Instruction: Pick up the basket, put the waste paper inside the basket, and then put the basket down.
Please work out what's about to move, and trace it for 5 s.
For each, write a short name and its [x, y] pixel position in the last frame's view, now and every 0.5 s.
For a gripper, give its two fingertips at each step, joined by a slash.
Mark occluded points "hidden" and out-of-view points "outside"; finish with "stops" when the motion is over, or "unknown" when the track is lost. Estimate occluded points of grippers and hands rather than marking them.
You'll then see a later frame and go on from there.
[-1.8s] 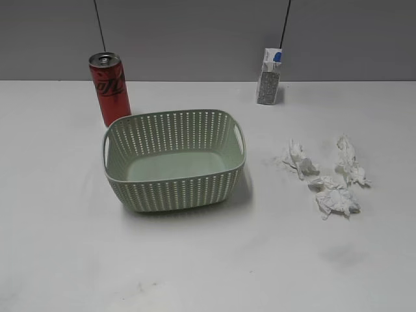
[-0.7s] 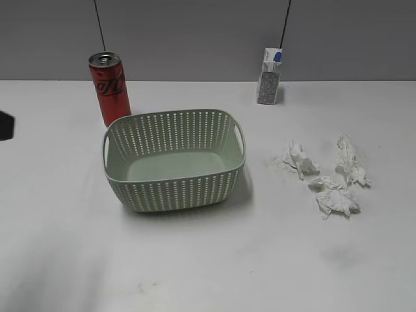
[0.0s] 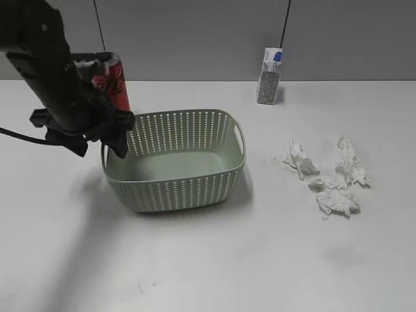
green perforated plastic basket: [174, 160] [168, 158] [162, 156] [159, 155] [160, 155] [161, 160] [192, 166] [198, 165] [196, 164] stops
long crumpled white tissue: [351, 162] [351, 162] [351, 162] [351, 162] [351, 162] [352, 164] [353, 156] [273, 79] [231, 100] [205, 150] [194, 170]
robot's left gripper: [88, 151]/[123, 153] [105, 169]/[119, 169] [108, 153]/[108, 153] [107, 151]/[107, 151] [108, 151]/[108, 151] [108, 155]/[108, 155] [144, 164]/[144, 164] [141, 157]/[141, 157] stops
robot's right gripper: outside outside outside outside [382, 108]/outside [340, 161]/[368, 160] [350, 162]/[352, 162] [279, 73]/[280, 73] [208, 129]/[238, 113] [321, 118]/[355, 110] [326, 195]/[356, 190]

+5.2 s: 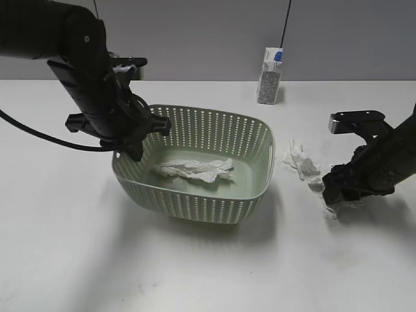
green perforated plastic basket: [194, 164] [194, 164] [194, 164] [193, 165] [193, 165] [193, 165] [196, 163] [204, 158] [212, 152] stops
long crumpled white tissue: [194, 170] [194, 170] [193, 170] [187, 175] [187, 175] [187, 175] [189, 174] [197, 169] [205, 165] stops
wide crumpled white tissue: [335, 197] [313, 124] [220, 158] [213, 181] [213, 181] [213, 181] [215, 178] [220, 169] [224, 161] stops
small crumpled white tissue: [300, 160] [300, 160] [300, 160] [300, 160] [300, 158] [283, 133] [217, 78] [208, 110] [199, 141] [196, 151] [196, 151]
robot's left gripper: [139, 156]/[139, 156] [139, 156]/[139, 156] [139, 156]/[139, 156] [138, 157]/[138, 157] [138, 157]/[138, 157] [138, 157]/[138, 157] [138, 156]/[138, 156] [142, 156]/[142, 156] [159, 154]/[160, 154] [90, 105]/[130, 105] outside
robot's right gripper: [327, 199]/[350, 196] [314, 127]/[315, 127] [220, 156]/[244, 141] [264, 87]/[297, 76] [291, 165]/[319, 157] [305, 124]/[305, 123] [216, 112]/[226, 106] [253, 84]/[285, 73] [340, 81]/[377, 74] [376, 119]/outside outside

